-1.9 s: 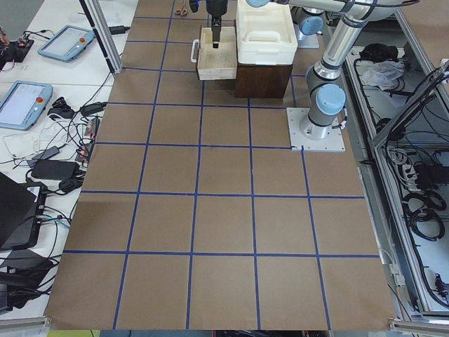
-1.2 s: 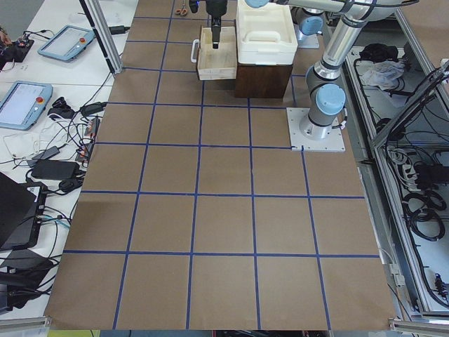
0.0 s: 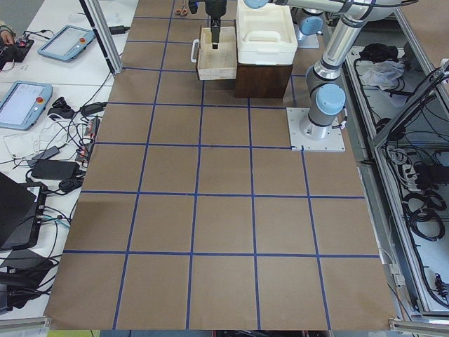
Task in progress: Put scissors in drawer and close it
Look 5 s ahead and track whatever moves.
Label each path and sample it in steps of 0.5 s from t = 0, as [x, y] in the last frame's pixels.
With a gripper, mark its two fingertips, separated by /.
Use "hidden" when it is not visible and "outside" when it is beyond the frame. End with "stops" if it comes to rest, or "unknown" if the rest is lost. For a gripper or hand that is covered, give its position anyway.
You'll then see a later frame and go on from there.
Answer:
robot's right gripper: outside outside outside outside outside outside outside outside [192, 0]/outside [190, 5]/[177, 3] [189, 8]/[177, 6]

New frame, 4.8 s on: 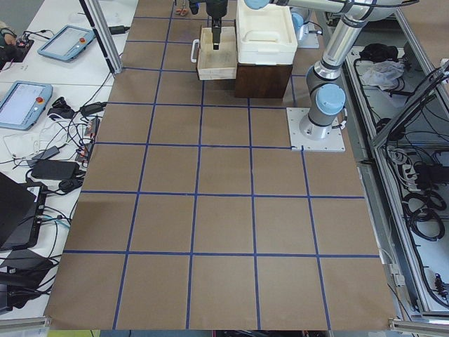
orange-handled scissors: [182, 8] [182, 7] [181, 5] [181, 4] hidden hidden hidden [204, 20] [209, 30] [215, 43] [218, 52]
robot's right gripper: [189, 7]/[177, 5] [189, 9]/[177, 7] [186, 7]/[181, 6] [184, 0]/outside outside outside outside [206, 16]/[201, 16] [216, 30]/[211, 30] [220, 43]/[215, 44] [221, 50]/[216, 51]

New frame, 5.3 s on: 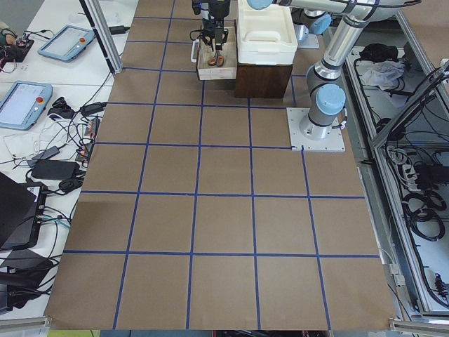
robot's right gripper: [221, 51]/[215, 52] [222, 37]/[206, 34] [210, 12]/[200, 4] outside outside outside outside stops

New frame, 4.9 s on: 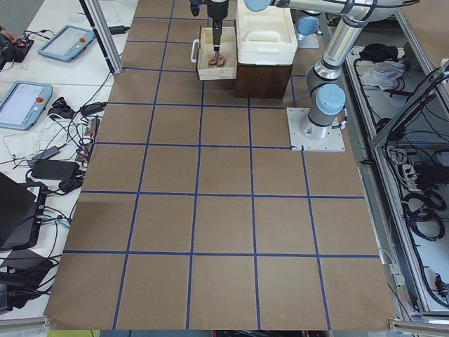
orange-handled scissors: [217, 55] [217, 55] [217, 55] [217, 55] [217, 55] [217, 55] [218, 55] [220, 55] [225, 55] [229, 55] [233, 55]
wooden drawer with white handle: [217, 53] [217, 53] [217, 53] [217, 53] [217, 53] [217, 53] [218, 53] [220, 53] [226, 53] [231, 53] [235, 53]
robot's left gripper: [217, 51]/[217, 37] [194, 49]/[196, 33] [174, 52]/[177, 38] [171, 60]/[175, 47] [177, 66]/[181, 53] [181, 70]/[186, 57] [186, 69]/[191, 56] [190, 68]/[195, 55] [194, 67]/[199, 53] [198, 68]/[205, 55] [201, 68]/[208, 55]

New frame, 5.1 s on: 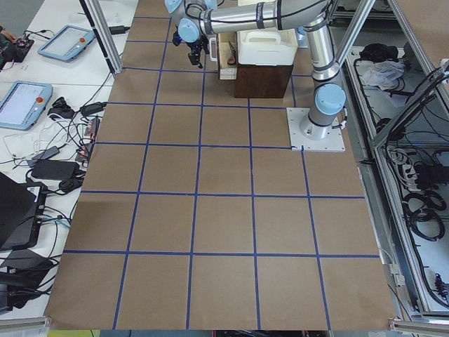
wooden drawer with white handle: [236, 53] [239, 53] [242, 53] [244, 53] [246, 53] [248, 53] [249, 53] [250, 53] stops
robot's left gripper: [202, 68]/[208, 55] [205, 68]/[212, 55] [209, 68]/[215, 55] [212, 68]/[218, 55] [215, 67]/[221, 53] [219, 66]/[225, 53] [221, 67]/[227, 53] [224, 66]/[230, 53] [227, 66]/[231, 53] [228, 67]/[233, 53] [230, 68]/[235, 54]

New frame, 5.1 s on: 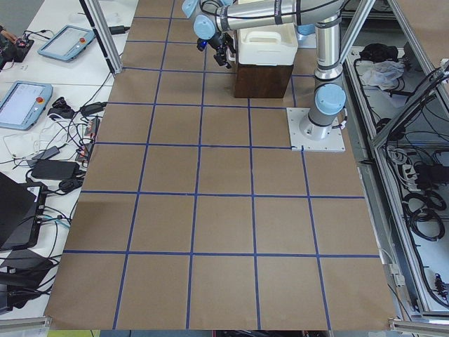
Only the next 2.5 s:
robot's left gripper: [230, 68]/[235, 54] [230, 66]/[234, 53] [221, 58]/[226, 45] [211, 54]/[214, 40] [209, 50]/[211, 35] [210, 47]/[213, 33]

